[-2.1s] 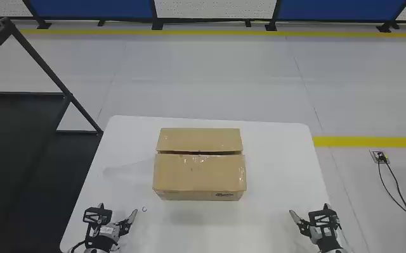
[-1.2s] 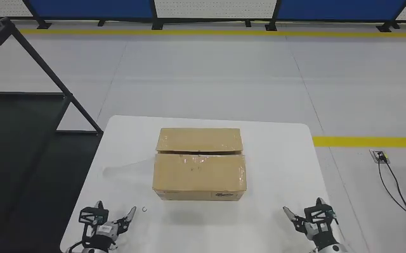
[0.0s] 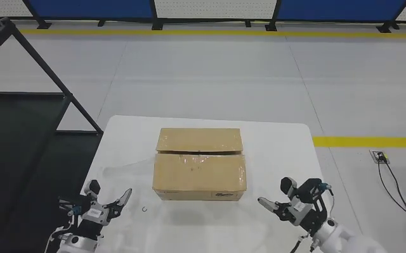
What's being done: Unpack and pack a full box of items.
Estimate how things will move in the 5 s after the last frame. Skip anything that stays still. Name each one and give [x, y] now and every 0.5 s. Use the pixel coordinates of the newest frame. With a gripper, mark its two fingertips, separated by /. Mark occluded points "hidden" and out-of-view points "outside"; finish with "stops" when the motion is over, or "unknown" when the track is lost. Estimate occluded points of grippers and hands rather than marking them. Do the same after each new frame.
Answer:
robot's left gripper: [92, 181]/[133, 191] [94, 172]/[132, 182] [100, 170]/[135, 179] [95, 171]/[130, 177] [96, 169]/[132, 174] [117, 172]/[151, 183] [131, 182]/[161, 201] [134, 184]/[165, 202] stops
robot's right gripper: [257, 201]/[284, 179] [249, 176]/[265, 164] [246, 169]/[259, 159] [238, 163]/[244, 155] [251, 186]/[243, 164] [246, 220]/[239, 186] [243, 229]/[239, 196] [235, 219]/[237, 196] [239, 196]/[236, 185] [228, 151]/[232, 162] [226, 128]/[229, 141]

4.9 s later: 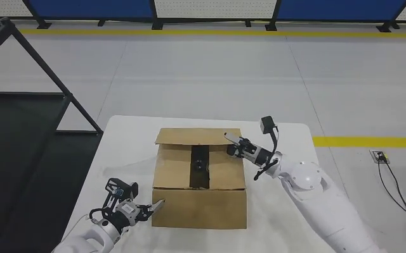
robot's left gripper: [134, 184]/[165, 202] [134, 184]/[165, 202] [134, 184]/[165, 202] [134, 184]/[165, 202] [134, 184]/[165, 202] [134, 184]/[165, 202] [134, 184]/[165, 202] [134, 186]/[166, 206] [130, 185]/[157, 201] [118, 183]/[146, 186] [128, 183]/[156, 188]
robot's right gripper: [226, 133]/[229, 146] [227, 109]/[233, 124] [223, 107]/[231, 122] [221, 92]/[227, 112] [209, 92]/[220, 114] [197, 100]/[214, 120] [192, 107]/[211, 124] [194, 106]/[212, 122] [196, 99]/[209, 116] [203, 102]/[207, 116] [194, 116]/[202, 129]

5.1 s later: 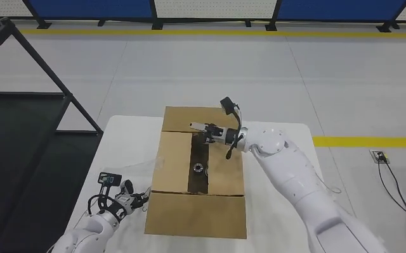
robot's left gripper: [128, 183]/[157, 189] [133, 184]/[162, 191] [125, 180]/[154, 185] [119, 179]/[148, 182] [113, 178]/[142, 181] [103, 177]/[132, 178] [87, 176]/[115, 177] [96, 177]/[125, 182] [95, 176]/[126, 182] [100, 178]/[131, 182] [97, 177]/[127, 176]
robot's right gripper: [191, 124]/[201, 135] [189, 132]/[200, 141] [182, 144]/[198, 153] [179, 141]/[191, 153] [179, 130]/[184, 147] [161, 121]/[166, 141] [138, 126]/[147, 143] [127, 138]/[139, 151] [126, 140]/[139, 153] [126, 140]/[139, 153] [142, 137]/[149, 142]

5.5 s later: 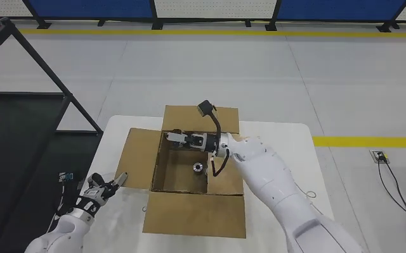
robot's left gripper: [97, 177]/[127, 174] [96, 178]/[126, 174] [98, 184]/[127, 179] [92, 182]/[121, 177] [86, 177]/[120, 179] [126, 168]/[157, 187] [145, 166]/[175, 176] [144, 164]/[174, 173] [150, 162]/[179, 173] [175, 166]/[203, 179] [181, 170]/[209, 177]
robot's right gripper: [168, 136]/[171, 136] [182, 139]/[183, 138] [186, 140]/[187, 140] [186, 141]/[188, 140] [189, 140]/[190, 139] [207, 138]/[204, 136] [234, 141]/[235, 144] [242, 144]/[246, 152] [236, 148]/[240, 154] [247, 146]/[248, 151] [253, 147]/[251, 151]

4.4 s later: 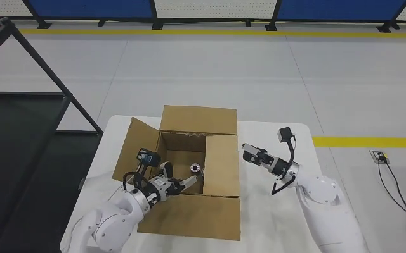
robot's left gripper: [169, 165]/[198, 179] [181, 169]/[210, 178] [194, 173]/[215, 171] [205, 173]/[225, 168] [206, 170]/[224, 167] [216, 162]/[238, 165] [241, 161]/[272, 170] [252, 157]/[286, 164] [251, 157]/[285, 163] [255, 160]/[288, 165] [261, 167]/[293, 170]
robot's right gripper: [244, 145]/[245, 151] [253, 147]/[251, 151] [272, 149]/[262, 153] [281, 153]/[269, 157] [277, 152]/[266, 156] [284, 157]/[270, 158] [313, 178]/[291, 174] [328, 196]/[308, 191] [327, 197]/[307, 191] [333, 214]/[305, 202] [323, 217]/[294, 203]

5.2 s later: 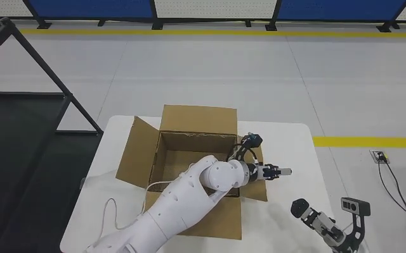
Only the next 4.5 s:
robot's left gripper: [261, 169]/[293, 172] [263, 165]/[296, 168] [238, 145]/[268, 153] [196, 169]/[222, 178] [195, 168]/[221, 176] [123, 161]/[126, 162] [52, 194]/[23, 201] [66, 196]/[39, 202] [77, 189]/[59, 180] [81, 186]/[63, 177]
robot's right gripper: [322, 216]/[293, 202] [326, 212]/[297, 201] [320, 207]/[288, 189] [316, 204]/[281, 183] [313, 206]/[280, 183] [230, 209]/[235, 175] [189, 192]/[212, 162] [184, 193]/[206, 163] [187, 179]/[216, 159] [191, 183]/[219, 162]

